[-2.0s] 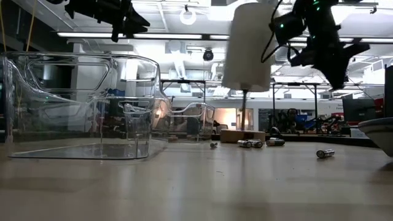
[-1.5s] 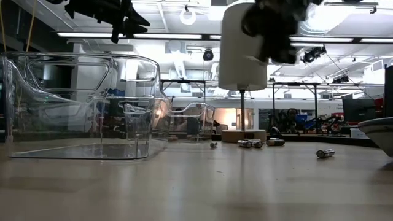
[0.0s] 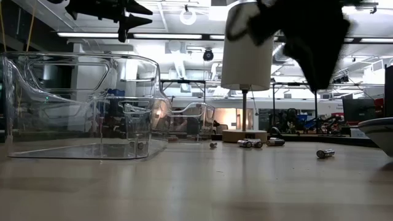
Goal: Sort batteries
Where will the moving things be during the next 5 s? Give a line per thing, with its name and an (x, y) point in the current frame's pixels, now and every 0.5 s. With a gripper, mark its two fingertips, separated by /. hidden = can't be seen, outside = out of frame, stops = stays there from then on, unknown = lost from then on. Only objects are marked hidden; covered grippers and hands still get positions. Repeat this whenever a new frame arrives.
silver and black battery: (325, 153) (325, 153) (325, 154) (230, 80) (176, 110) (123, 140) (100, 147) (89, 147) (85, 147) stops
slim dark battery: hidden hidden hidden hidden hidden hidden hidden hidden hidden (336, 107) (226, 80)
robot's left gripper: (152, 21)/(153, 14) (154, 19)/(154, 12) (155, 18)/(155, 11) (155, 18)/(155, 11) (155, 18)/(155, 11) (155, 18)/(155, 11) (155, 18)/(155, 11) (155, 18)/(155, 11) (155, 19)/(155, 12) (155, 11)/(155, 4) (128, 25)/(125, 13)
robot's right gripper: (318, 92)/(312, 93) (331, 147)/(308, 143) (334, 163)/(319, 160) (235, 87)/(235, 87) (154, 49)/(155, 51) (214, 71)/(216, 78) (385, 88)/(392, 92) outside outside (386, 131)/(387, 132) (206, 60)/(206, 60)

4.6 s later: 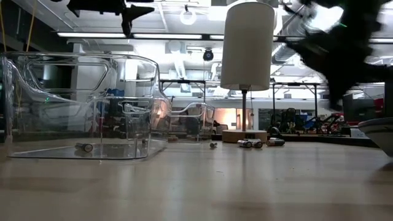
slim dark battery: (336, 107) (198, 73) (139, 110) (136, 144) stops
silver and black battery: (255, 144) (255, 144) (255, 144) (255, 144) (255, 144) (249, 115) (182, 73) (135, 79) (127, 114) (121, 142) (122, 142)
silver and black battery: (244, 144) (244, 144) (244, 144) (244, 144) (244, 144) (244, 144) (244, 144) (244, 144) (244, 144) (244, 144) (206, 104)
robot's left gripper: (155, 9)/(154, 1) (123, 24)/(120, 11) (121, 18)/(119, 7) (124, 25)/(122, 14) (125, 26)/(124, 16) (126, 27)/(125, 17) (129, 30)/(129, 20) stops
robot's right gripper: (336, 112)/(337, 112) (180, 53)/(180, 53) (154, 58)/(161, 68) (265, 115)/(276, 115) (252, 141)/(264, 143) (272, 142)/(274, 142) (170, 52)/(171, 54) (140, 69)/(149, 78) (248, 108)/(260, 108) (240, 144)/(254, 143) (245, 130)/(248, 130)

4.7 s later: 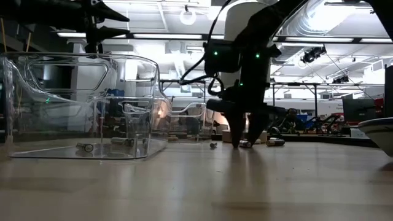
silver and black battery: (122, 142) (122, 142) (122, 139) (114, 142) (117, 142) (124, 142) stops
silver and black battery: (244, 144) (181, 77) (139, 140) (136, 144) stops
slim silver battery: (214, 145) (214, 145) (214, 145) (214, 145) (214, 145) (161, 60) (139, 134) (127, 146) (123, 149) stops
black and copper battery: (276, 142) (276, 142) (276, 142) (276, 142) (276, 142) (276, 142) (276, 142) (276, 142) (267, 136) (257, 128) (225, 107)
robot's right gripper: (237, 151)/(250, 151) (187, 80)/(188, 81) (149, 54)/(159, 70) (208, 118)/(222, 121) (211, 151)/(223, 153) (165, 65)/(165, 65) (150, 57)/(158, 70) (270, 102)/(279, 102) (277, 135)/(274, 132) (279, 150)/(278, 149) (192, 89)/(192, 89)

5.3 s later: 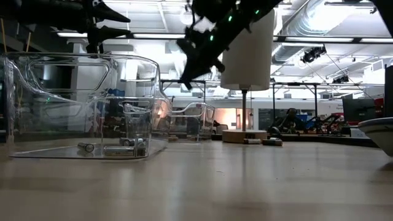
black and copper battery: (187, 84) (178, 138) stops
black and copper battery: (272, 142) (272, 142) (270, 143) (269, 143) (259, 143) (220, 141) (182, 139) (174, 139) stops
robot's right gripper: (182, 80)/(184, 81) (185, 76)/(194, 81) (273, 129)/(278, 128) (270, 143)/(276, 140) (251, 138)/(252, 139) (186, 76)/(191, 78) (205, 98)/(215, 101) (237, 125)/(245, 127) (249, 137)/(249, 137) (245, 145)/(245, 145) (258, 116)/(258, 116)

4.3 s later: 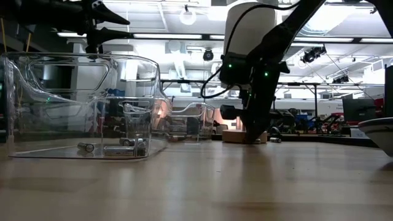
robot's right gripper: (250, 144)/(250, 144) (263, 120)/(263, 120) (244, 134)/(244, 134) (250, 137)/(250, 137) (263, 134)/(263, 134) (252, 145)/(252, 145) (271, 132)/(271, 132) (298, 119)/(298, 119) (301, 118)/(301, 118) (313, 130)/(313, 130) (325, 140)/(325, 140)

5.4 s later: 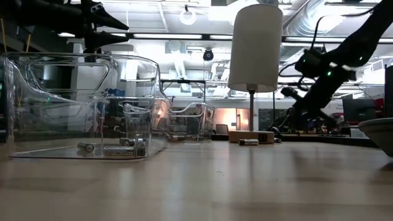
table lamp with white shade: (254, 74) (251, 73) (251, 73) (249, 72) (247, 70) (246, 69) (246, 71) (246, 72) stops
robot's right gripper: (294, 127)/(294, 127) (286, 135)/(286, 135) (269, 133)/(269, 133) (272, 143)/(272, 143) (277, 144)/(277, 144) (282, 144)/(282, 144) (297, 134)/(297, 134) (339, 136)/(339, 136) (289, 119)/(289, 119) (276, 133)/(285, 134) (276, 145)/(284, 145)

